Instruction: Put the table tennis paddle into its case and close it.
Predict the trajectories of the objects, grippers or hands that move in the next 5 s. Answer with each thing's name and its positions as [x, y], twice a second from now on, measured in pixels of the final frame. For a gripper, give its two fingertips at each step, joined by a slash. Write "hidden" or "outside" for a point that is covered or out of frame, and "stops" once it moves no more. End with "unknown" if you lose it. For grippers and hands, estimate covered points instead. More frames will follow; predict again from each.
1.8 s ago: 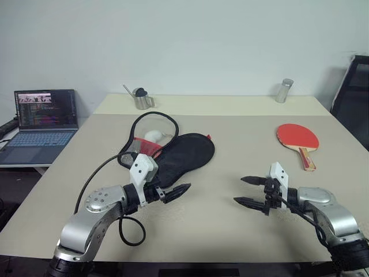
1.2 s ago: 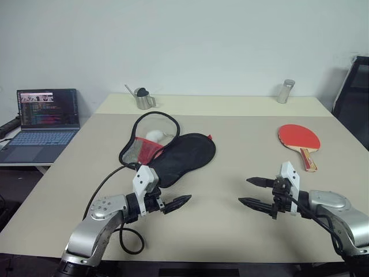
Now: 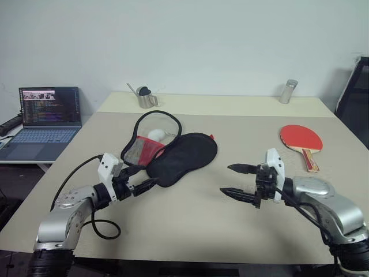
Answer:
red and black paddle case: [168, 149] [168, 149] [168, 149] [171, 149] [178, 150] [214, 149] [216, 150] [216, 150] [214, 150] stops
white plush zipper charm: [156, 135] [156, 135] [156, 135] [159, 135] [161, 134] [189, 132] [193, 132] [194, 132] [192, 132] [189, 132] [189, 132]
left gripper: [146, 167]/[160, 179] [144, 169]/[159, 177] [149, 171]/[162, 175] [155, 168]/[167, 170] [160, 168]/[163, 170] [204, 166]/[206, 167] [201, 169]/[204, 172] [179, 160]/[189, 170] [172, 144]/[182, 156] [171, 136]/[180, 148] [170, 135]/[180, 148]
right gripper: [227, 167]/[220, 189] [231, 156]/[227, 185] [233, 156]/[228, 185] [234, 156]/[228, 184] [234, 156]/[228, 184] [243, 152]/[236, 179] [246, 151]/[238, 177] [250, 155]/[236, 170] [241, 162]/[227, 175] [231, 164]/[220, 176] [227, 165]/[221, 172]

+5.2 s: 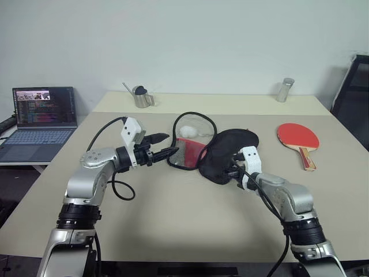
red table tennis paddle: [299, 141] [299, 141] [299, 141] [299, 141] [298, 141] [296, 140] [293, 140] [302, 152] [298, 179] [291, 180] [288, 181]
red and black paddle case: [212, 148] [223, 156] [224, 158] [223, 158] [223, 159] [223, 159] [223, 159] [228, 159] [225, 159] [220, 158] [220, 158]
white plush zipper charm: [189, 132] [193, 133] [194, 134] [193, 134] [193, 134] [193, 134] [193, 134] [198, 134] [195, 134] [191, 135] [192, 135]
left gripper: [170, 136]/[179, 148] [172, 138]/[181, 151] [173, 141]/[182, 154] [174, 142]/[182, 155] [181, 138]/[190, 151] [190, 134]/[199, 147] [191, 134]/[199, 148] [191, 136]/[199, 150] [199, 141]/[206, 156] [199, 156]/[202, 174] [196, 162]/[197, 181]
right gripper: [227, 166]/[224, 171] [252, 171]/[249, 175] [259, 169]/[256, 173] [265, 163]/[256, 169] [287, 154]/[274, 161] [301, 149]/[294, 156] [300, 154]/[296, 159] [318, 171]/[313, 178] [320, 207]/[313, 215] [313, 209]/[303, 218] [308, 203]/[293, 210]

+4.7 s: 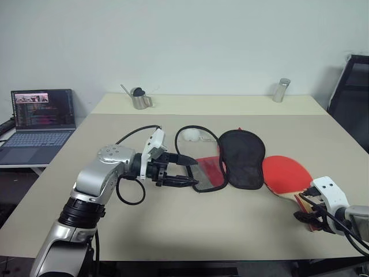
red table tennis paddle: [289, 181] [287, 181] [285, 181] [265, 167] [240, 150] [236, 149] stops
red and black paddle case: [220, 158] [220, 158] [220, 158] [221, 158] [222, 158] [219, 157] [214, 157] stops
left gripper: [198, 163]/[199, 182] [194, 162]/[195, 181] [190, 160]/[190, 179] [184, 158]/[186, 178] [182, 157]/[184, 176] [181, 156]/[184, 175] [181, 156]/[184, 175] [181, 156]/[184, 175] [182, 157]/[185, 175] [169, 155]/[174, 171] [153, 154]/[160, 166]
right gripper: [311, 205]/[293, 214] [306, 201]/[293, 208] [301, 198]/[292, 202] [279, 183]/[271, 187] [250, 165]/[243, 169] [243, 163]/[237, 166] [240, 163]/[234, 166] [241, 163]/[230, 169] [245, 164]/[226, 171] [247, 152]/[231, 166] [249, 137]/[237, 160]

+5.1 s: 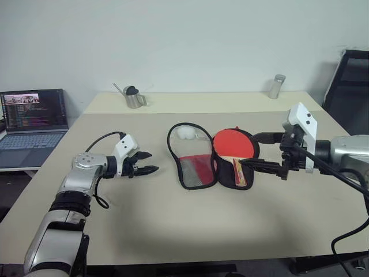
red table tennis paddle: [234, 149] [239, 150] [242, 151] [241, 151] [240, 150] [239, 150] [238, 150] [237, 150] [232, 150] [215, 156] [207, 174]
red and black paddle case: [214, 157] [219, 157] [232, 156] [243, 158] [241, 158] [239, 157] [238, 157] [238, 157] [233, 156] [217, 162] [209, 182]
white plush zipper charm: [186, 133] [192, 132] [194, 131] [195, 130] [193, 130] [192, 130] [191, 130] [190, 130] [186, 131] [184, 131] [184, 139]
left gripper: [152, 155]/[160, 167] [168, 153]/[176, 165] [198, 145]/[206, 158] [225, 140]/[233, 154] [203, 135]/[210, 149] [186, 132]/[192, 147] [185, 132]/[191, 146] [183, 130]/[189, 145] [178, 130]/[184, 145] [167, 147]/[170, 163] [161, 172]/[162, 190]
right gripper: [249, 137]/[238, 161] [252, 137]/[240, 160] [265, 138]/[251, 160] [276, 140]/[261, 161] [272, 143]/[256, 157] [268, 152]/[252, 159] [262, 156]/[248, 161] [257, 159]/[244, 163] [247, 162]/[240, 164] [229, 168]/[225, 171] [222, 188]/[218, 191]

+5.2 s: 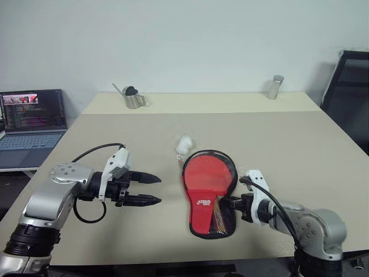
red table tennis paddle: [208, 183] [210, 191] [211, 195] [212, 196] stops
red and black paddle case: [210, 193] [212, 203] [212, 207] [214, 209] stops
white plush zipper charm: [185, 145] [184, 148] [184, 151] [184, 152] [184, 152] [185, 152] [184, 152] [186, 153] [182, 154] [193, 153] [213, 142]
left gripper: [161, 181]/[162, 200] [162, 181]/[162, 200] [163, 181]/[163, 200] [165, 174]/[166, 193] [166, 163]/[171, 179] [160, 140]/[175, 152] [180, 143]/[193, 152] [184, 150]/[194, 158] [180, 154]/[187, 158] [189, 153]/[195, 157] [209, 143]/[214, 147]
right gripper: [223, 199]/[219, 202] [225, 209]/[221, 212] [227, 213]/[222, 216] [235, 207]/[229, 212] [239, 179]/[221, 195] [216, 175]/[202, 193] [211, 175]/[197, 193] [210, 176]/[195, 193] [211, 177]/[198, 191] [212, 178]/[201, 192] [216, 181]/[203, 194]

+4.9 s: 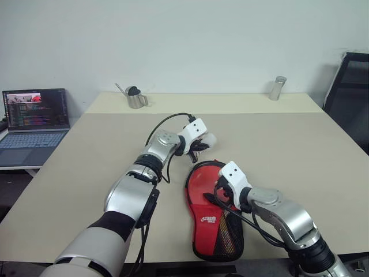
white plush zipper charm: [208, 141] [230, 146] [240, 157] [251, 168] [259, 177] [261, 177] [261, 177] [261, 178] [261, 178] [262, 181] [280, 207]
left gripper: [205, 142]/[209, 146] [227, 147]/[231, 151] [238, 159]/[243, 164] [250, 171]/[255, 177] [254, 169]/[262, 181] [220, 130]/[231, 148] [219, 162]/[221, 184] [222, 169]/[222, 191] [224, 175]/[224, 198] [227, 181]/[225, 204] [231, 186]/[228, 210]
right gripper: [216, 180]/[203, 194] [216, 182]/[203, 196] [214, 183]/[201, 197] [212, 184]/[199, 199] [210, 185]/[198, 200] [213, 184]/[200, 200] [237, 167]/[225, 189] [245, 171]/[238, 187] [254, 175]/[251, 185] [262, 181]/[262, 185] [282, 207]/[282, 212]

